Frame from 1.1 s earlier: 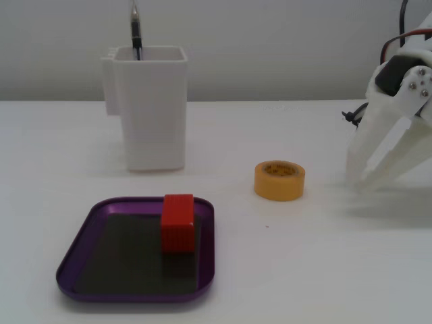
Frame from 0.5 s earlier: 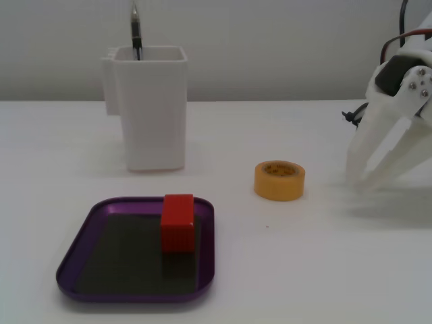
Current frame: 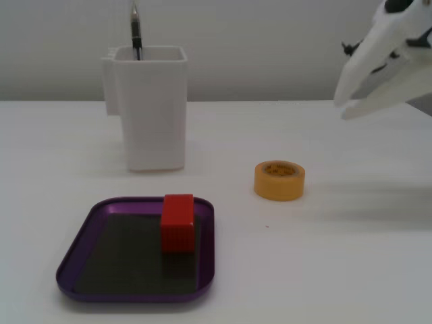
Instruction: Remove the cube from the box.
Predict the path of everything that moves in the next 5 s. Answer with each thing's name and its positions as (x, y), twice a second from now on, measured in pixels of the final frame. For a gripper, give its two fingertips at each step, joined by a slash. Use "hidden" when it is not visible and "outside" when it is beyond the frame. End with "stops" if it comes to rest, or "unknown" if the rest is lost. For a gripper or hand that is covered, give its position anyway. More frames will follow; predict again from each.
red block: (178, 223) (178, 223) (178, 223) (178, 223) (165, 225) (160, 226) (149, 229) (149, 229) (172, 221) (197, 181) (287, 198)
white robot gripper: (338, 105)/(344, 117) (229, 126)/(300, 146) (151, 178)/(241, 192) (126, 203)/(215, 214) (151, 207)/(193, 214) (153, 207)/(193, 213) (125, 207)/(196, 217) (120, 226)/(194, 234) (148, 226)/(191, 228) (172, 186)/(216, 192) (258, 203)/(306, 200)

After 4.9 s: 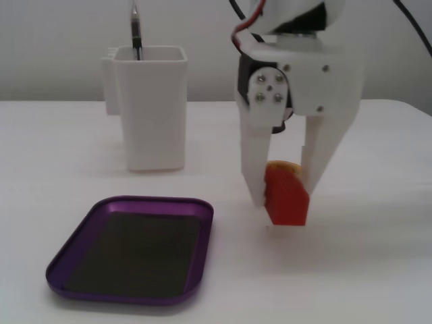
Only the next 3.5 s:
red block: (286, 196) (290, 213) (294, 231) (295, 238) stops
white robot gripper: (259, 205)/(305, 200) (254, 191)/(310, 194) (249, 176)/(315, 188) (266, 171)/(333, 189) (297, 173)/(360, 197) (329, 176)/(387, 204) (366, 195)/(382, 203) (373, 200)/(382, 205)

